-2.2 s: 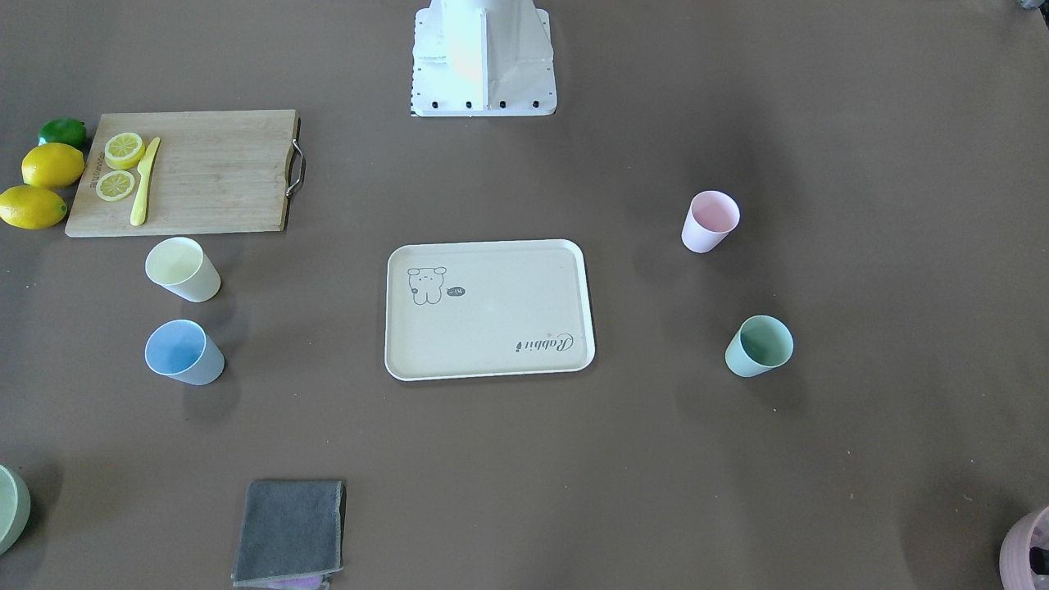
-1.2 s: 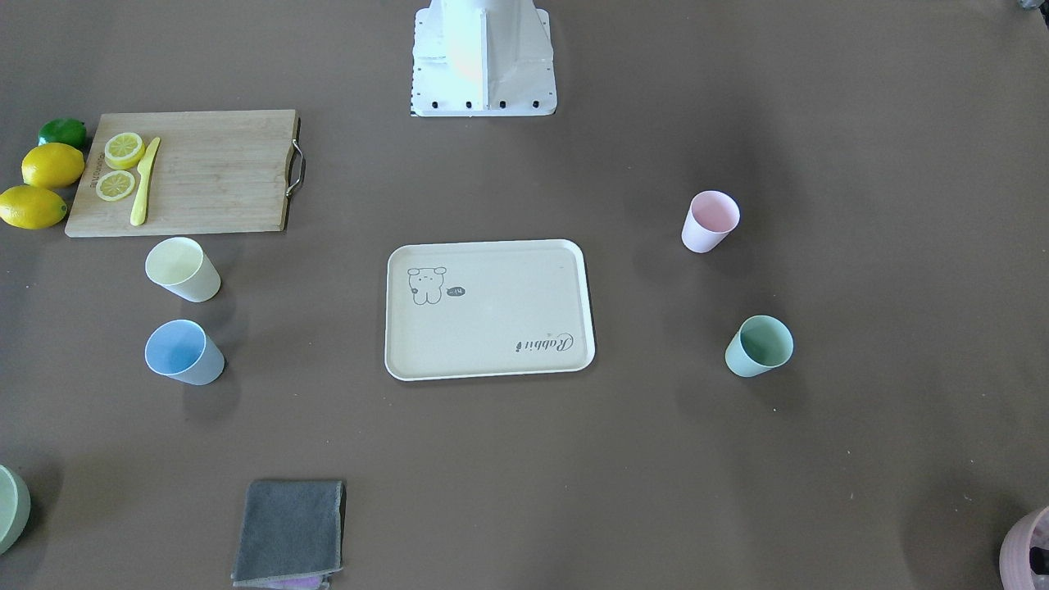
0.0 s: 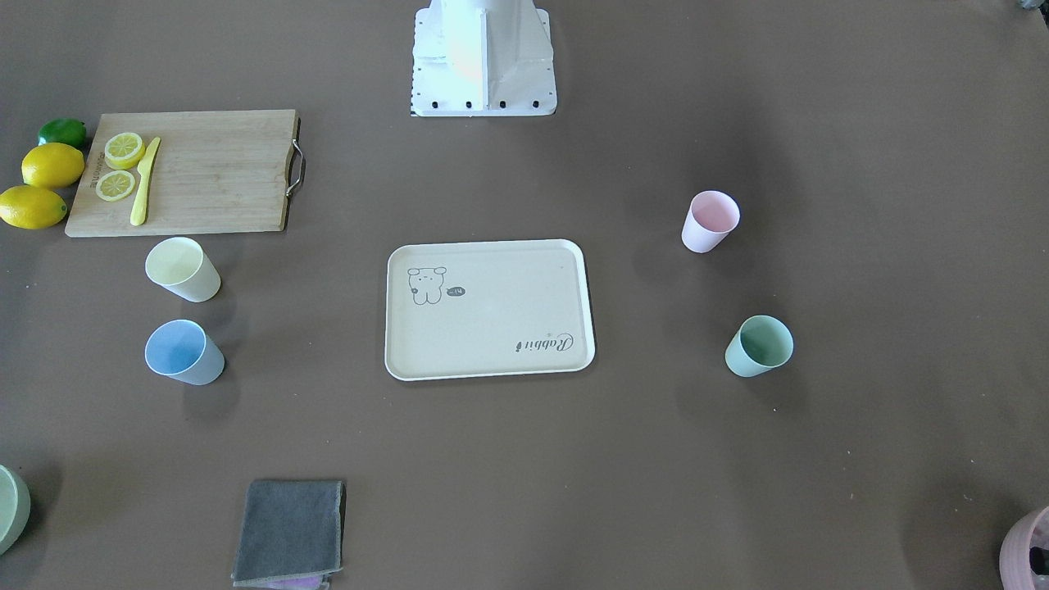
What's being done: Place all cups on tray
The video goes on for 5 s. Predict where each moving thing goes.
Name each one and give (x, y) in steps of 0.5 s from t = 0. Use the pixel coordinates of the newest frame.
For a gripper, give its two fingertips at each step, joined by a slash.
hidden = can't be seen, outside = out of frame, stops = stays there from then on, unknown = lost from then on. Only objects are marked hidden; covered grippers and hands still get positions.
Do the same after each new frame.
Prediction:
cream cup: (182, 269) (182, 269) (182, 269) (182, 269) (182, 269) (182, 269) (182, 269) (186, 266) (206, 253) (229, 241) (336, 228)
robot's left gripper: outside outside outside outside outside outside outside outside outside outside/(1020, 232) (936, 236)/(881, 230)
robot's right gripper: outside outside outside (66, 271)/outside (141, 267)/(77, 273) (167, 261)/(105, 267) (182, 257)/(122, 263) (176, 265)/(142, 268) (182, 262)/(180, 263) (230, 241)/(228, 242) (315, 232)/(313, 232)

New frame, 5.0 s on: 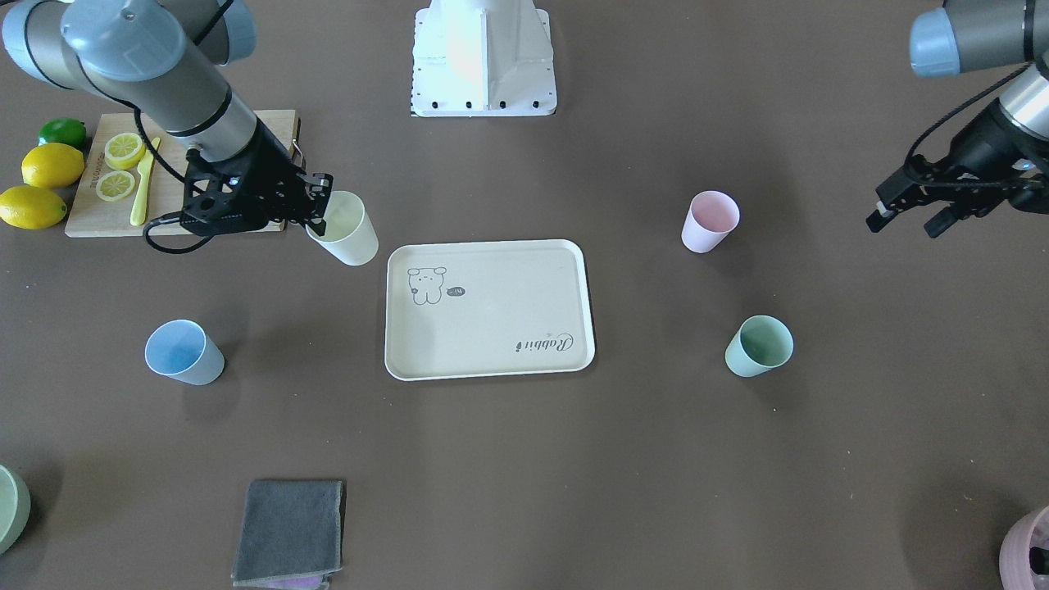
cream cup: (343, 228) (375, 231) (406, 235) (413, 245) (421, 255) stops
pink cup: (710, 221) (710, 221) (710, 221) (710, 221) (710, 221) (710, 221) (710, 221) (710, 221) (704, 221) (689, 219) (660, 222)
robot's left gripper: (929, 235)/(874, 229) (839, 232)/(785, 230) (811, 232)/(758, 230) (809, 231)/(756, 228) (805, 230)/(752, 227) (796, 226)/(742, 223) (774, 215)/(723, 212) (761, 223)/(721, 222) (730, 220)/(726, 220) (730, 210)/(729, 210) (661, 225)/(660, 225)
robot's right gripper: (319, 231)/(317, 231) (365, 225)/(363, 225) (387, 239)/(385, 239) (406, 250)/(404, 250) (405, 258)/(403, 258) (414, 257)/(398, 258) (432, 239)/(375, 242) (422, 228)/(360, 231) (401, 235)/(337, 237) (363, 251)/(298, 251) (266, 288)/(197, 290)

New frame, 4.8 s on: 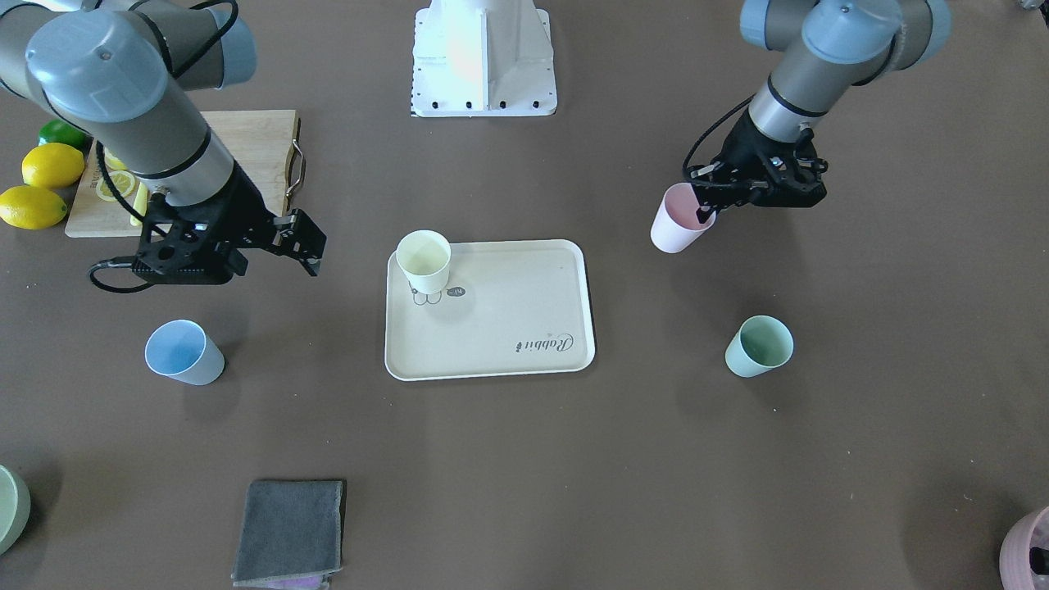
pink cup: (682, 218) (636, 226) (594, 233) (589, 232) (584, 230) (577, 229) (570, 235) (563, 244) (557, 253) stops
robot's left gripper: (704, 219)/(703, 219) (630, 226)/(628, 226) (614, 232)/(612, 232) (615, 233)/(614, 233) (604, 228)/(602, 228) (596, 228)/(594, 229) (589, 234)/(587, 234) (578, 247)/(577, 247) (574, 252)/(572, 252) (575, 260)/(568, 261) (595, 255)/(546, 257)
robot's right gripper: (316, 269)/(250, 269) (226, 318)/(154, 321) (180, 367)/(108, 374) (175, 354)/(105, 363) (173, 350)/(104, 358) (179, 347)/(110, 354) (187, 344)/(120, 351) (191, 345)/(124, 352) (191, 348)/(125, 354) (191, 349)/(126, 355) (177, 356)/(163, 358)

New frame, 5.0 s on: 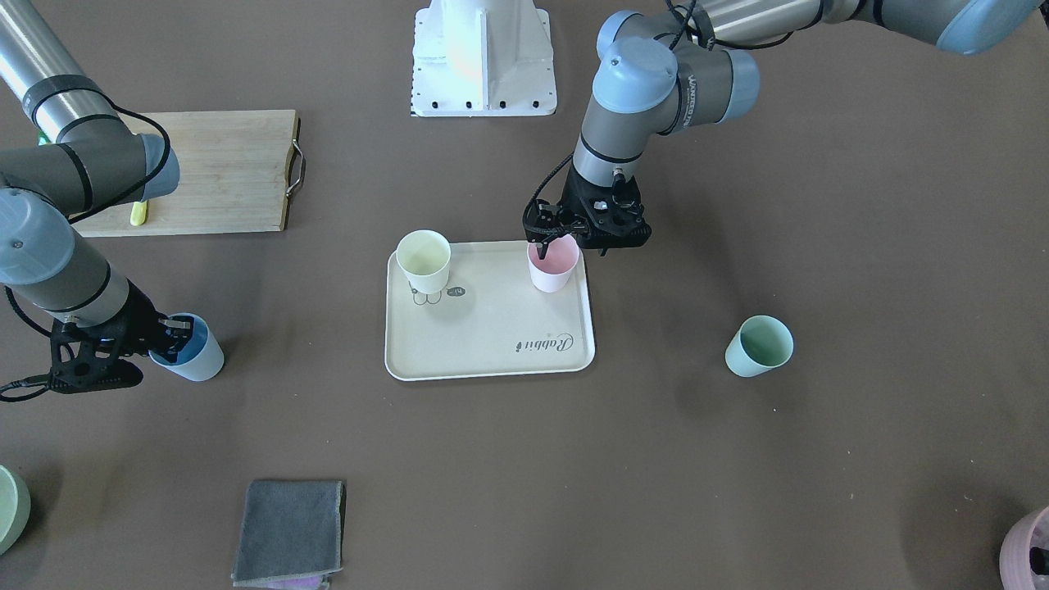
blue cup: (187, 347) (192, 338) (224, 332) (304, 331) (384, 330) (415, 329) (421, 327) stops
green cup: (759, 346) (759, 346) (759, 346) (759, 346) (759, 346) (759, 346) (759, 346) (759, 346) (755, 347) (751, 348) (736, 347)
robot's left gripper: (595, 254)/(545, 256) (602, 246)/(544, 245) (657, 257)/(597, 253) (763, 284)/(699, 275) (831, 306)/(762, 296) (861, 329)/(792, 318) (869, 348)/(800, 336) (852, 351)/(787, 340) (821, 358)/(760, 348) (807, 366)/(760, 358) (769, 353)/(767, 352)
robot's right gripper: (177, 356)/(164, 358) (175, 358)/(171, 359) (211, 333)/(207, 334) (321, 324)/(318, 325) (383, 338)/(380, 338) (407, 329)/(405, 329) (412, 328)/(408, 328) (421, 332)/(383, 334) (407, 333)/(340, 336) (378, 332)/(309, 333) (297, 351)/(226, 350)

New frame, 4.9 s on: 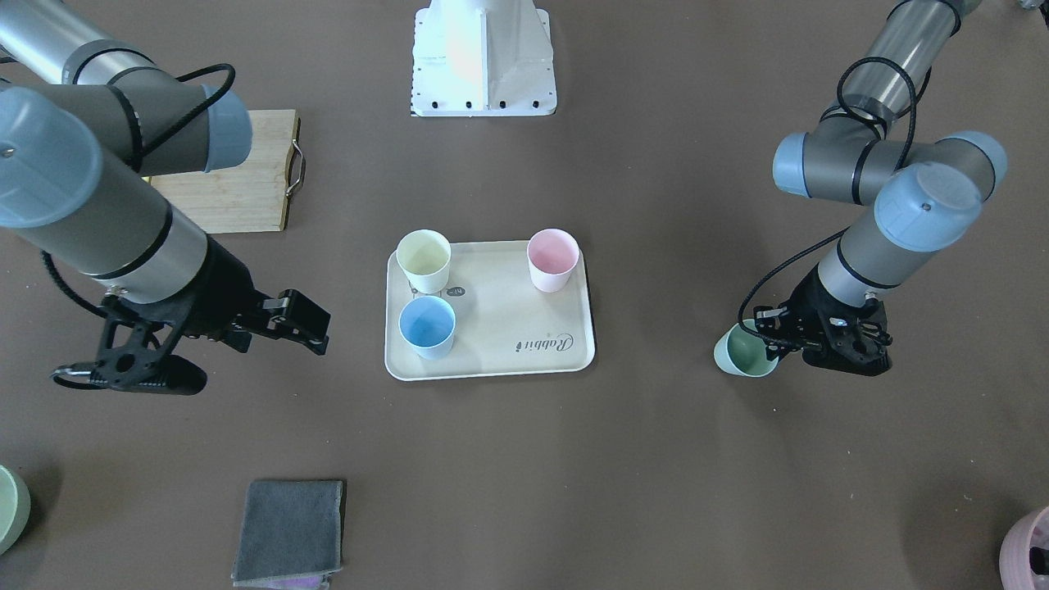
green cup: (747, 349) (692, 338) (636, 326) (590, 319) (568, 322) (554, 325) stops
robot's left gripper: (772, 355)/(768, 355) (741, 345)/(739, 344) (638, 322)/(636, 322) (590, 327)/(588, 327) (576, 328)/(574, 328) (589, 329)/(564, 329) (632, 321)/(570, 321) (764, 267)/(694, 260) (1028, 267)/(949, 264) outside outside
robot's right gripper: (321, 346)/(250, 345) (203, 361)/(132, 360) (101, 336)/(26, 341) (75, 323)/outside (75, 323)/outside (79, 322)/(3, 330) (74, 316)/outside (41, 290)/outside outside outside outside

